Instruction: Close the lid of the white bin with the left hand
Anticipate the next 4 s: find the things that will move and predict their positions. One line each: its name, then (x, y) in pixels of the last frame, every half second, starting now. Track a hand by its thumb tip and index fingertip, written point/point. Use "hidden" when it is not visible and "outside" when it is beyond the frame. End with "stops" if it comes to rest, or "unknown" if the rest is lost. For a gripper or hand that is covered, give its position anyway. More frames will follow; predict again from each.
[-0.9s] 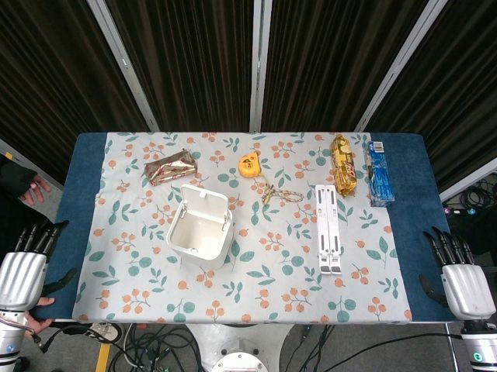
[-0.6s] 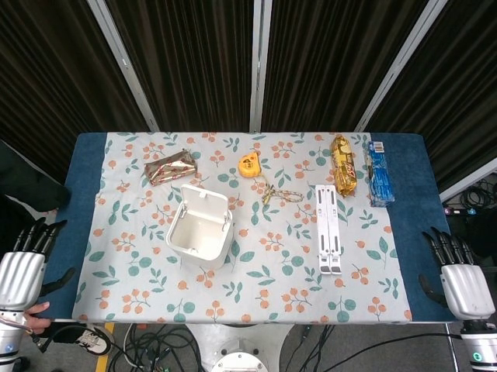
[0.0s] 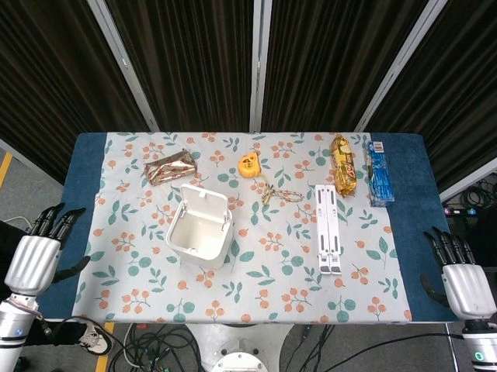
left robot hand: (89, 257)/(85, 208) (133, 229)/(141, 181) (173, 201)/(193, 172) (173, 213)/(198, 188) (172, 229)/(200, 206) (172, 245)/(200, 223) (175, 249)/(202, 227) (170, 243)/(195, 219) (159, 233)/(182, 205)

